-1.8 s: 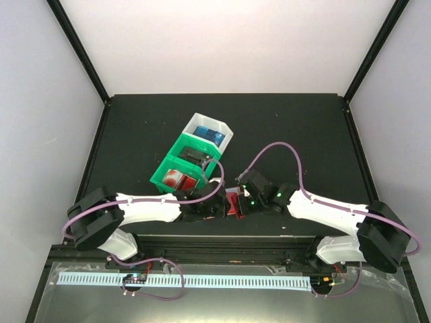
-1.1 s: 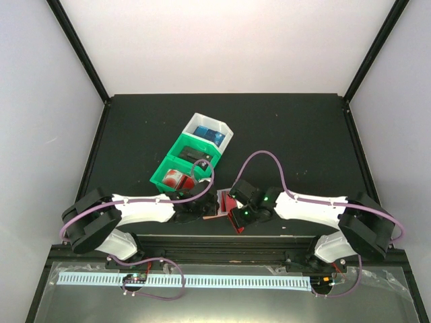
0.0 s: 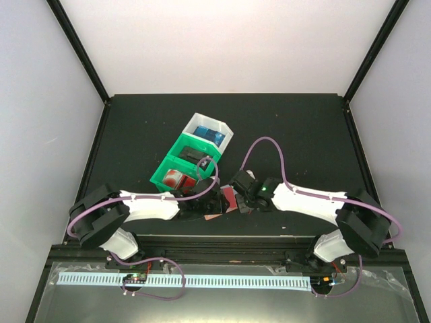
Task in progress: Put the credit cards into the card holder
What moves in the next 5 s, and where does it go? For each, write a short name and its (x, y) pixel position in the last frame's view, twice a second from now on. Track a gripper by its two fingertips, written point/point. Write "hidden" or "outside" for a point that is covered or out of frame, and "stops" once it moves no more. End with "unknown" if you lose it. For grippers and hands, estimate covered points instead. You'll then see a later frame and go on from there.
robot's left gripper: (219, 205)/(229, 204) (223, 205)/(233, 205) (227, 205)/(235, 205) (228, 207)/(235, 206) (226, 206)/(229, 206) (227, 206)/(228, 206) (228, 205)/(229, 205) (228, 205)/(230, 205) (218, 205)/(224, 205) (212, 205)/(220, 205) (217, 205)/(220, 205)
robot's right gripper: (245, 201)/(245, 201) (245, 201)/(245, 201) (245, 201)/(245, 201) (246, 201)/(246, 201) (247, 198)/(247, 198) (247, 198)/(247, 198) (245, 201)/(245, 201) (244, 200)/(244, 200) (239, 199)/(239, 199) (235, 200)/(235, 200) (240, 200)/(240, 200)

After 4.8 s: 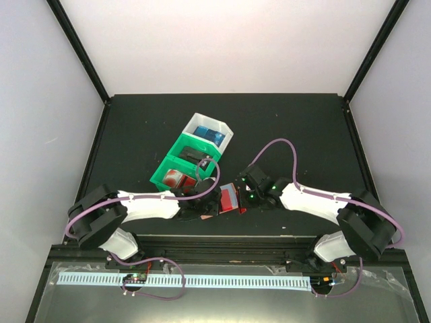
red credit card: (242, 201) (240, 202) (235, 203) (229, 203) (221, 205) (221, 204) (225, 199) (227, 196) (216, 200) (217, 200) (219, 197)
robot's left gripper: (214, 206)/(218, 206) (218, 205)/(220, 205) (217, 205)/(220, 205) (207, 200)/(212, 200) (193, 194)/(200, 194) (192, 194)/(201, 194) (189, 199)/(201, 198) (185, 195)/(199, 193) (187, 203)/(204, 200) (190, 203)/(199, 202) (193, 202)/(198, 201)
robot's right gripper: (240, 200)/(240, 200) (237, 201)/(237, 201) (233, 202)/(233, 202) (227, 201)/(227, 201) (220, 206)/(220, 206) (224, 197)/(224, 197) (229, 194)/(229, 194) (223, 197)/(223, 197) (216, 199)/(216, 199) (218, 197)/(218, 197) (219, 196)/(219, 196)

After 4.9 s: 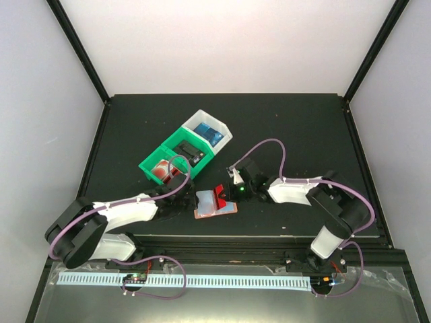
red credit card: (220, 197) (219, 198) (219, 200) (219, 201) (216, 203) (213, 203) (211, 203) (219, 196) (220, 195) (219, 197) (218, 200)
robot's left gripper: (193, 202)/(198, 201) (193, 202)/(198, 201) (193, 202)/(198, 201) (191, 204)/(198, 203) (187, 209)/(196, 208) (189, 210)/(196, 209) (190, 210)/(197, 208) (186, 210)/(198, 209) (184, 210)/(202, 206) (187, 210)/(199, 207) (191, 207)/(196, 206)
robot's right gripper: (219, 196)/(219, 196) (218, 197)/(218, 197) (220, 200)/(220, 200) (220, 201)/(220, 201) (216, 202)/(216, 202) (213, 203)/(213, 203) (210, 202)/(210, 202) (219, 190)/(219, 190) (221, 195)/(221, 195) (219, 198)/(219, 198) (218, 199)/(218, 199)

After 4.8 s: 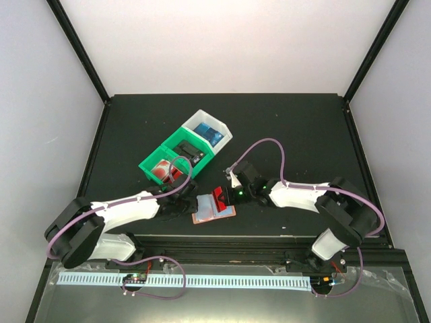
red credit card: (219, 199) (216, 202) (223, 197) (223, 194) (213, 195) (211, 195) (204, 201) (203, 204) (206, 205) (210, 206) (213, 207)
robot's left gripper: (190, 207)/(197, 206) (191, 207)/(196, 206) (184, 209)/(197, 207) (193, 202)/(209, 200) (209, 200)/(213, 200) (211, 199)/(212, 199) (201, 205)/(201, 205) (205, 211)/(206, 211) (209, 208)/(209, 208) (210, 210)/(210, 210) (213, 211)/(214, 210)
robot's right gripper: (219, 199)/(219, 199) (215, 202)/(215, 202) (221, 196)/(221, 196) (223, 194)/(223, 194) (212, 195)/(212, 195) (213, 194)/(213, 194) (216, 195)/(225, 194) (229, 206)/(241, 203) (230, 209)/(238, 206) stops

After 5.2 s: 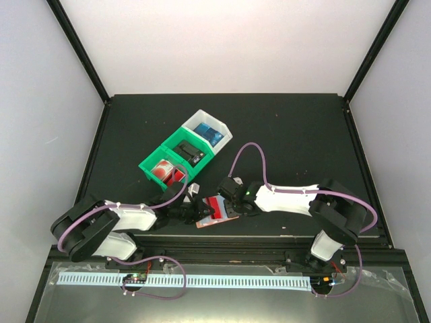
robot's left gripper: (214, 211)/(214, 211) (215, 210)/(215, 209) (213, 211)/(213, 211) (213, 211)/(213, 211) (212, 211)/(212, 211) (215, 211)/(215, 211) (217, 211)/(218, 211) (220, 211)/(220, 210) (216, 213)/(224, 208) (212, 212)/(224, 208) (217, 211)/(228, 208)

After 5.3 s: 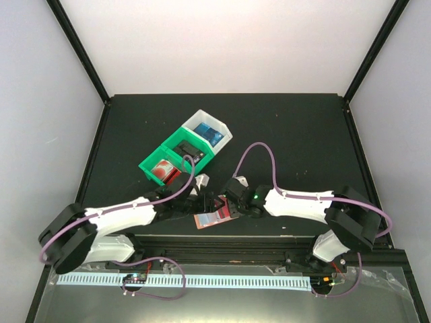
pink card holder with clear sleeves: (216, 211) (216, 211) (216, 211) (217, 211) (221, 210) (226, 208) (229, 206) (232, 205) (233, 205) (231, 205) (229, 205)
robot's left gripper: (211, 205)/(224, 204) (185, 216)/(203, 212) (191, 217)/(207, 211) (194, 216)/(207, 208) (200, 214)/(211, 208) (210, 205)/(218, 201) (221, 205)/(228, 201) (226, 205)/(232, 201) (231, 209)/(238, 206) (230, 211)/(234, 210) (228, 211)/(233, 210)
robot's right gripper: (230, 207)/(242, 204) (228, 199)/(238, 196) (231, 199)/(239, 197) (228, 202)/(238, 199) (228, 202)/(237, 200) (228, 202)/(237, 199) (229, 200)/(237, 199) (238, 195)/(244, 195) (246, 203)/(254, 202) (244, 204)/(252, 204) (237, 209)/(243, 208)

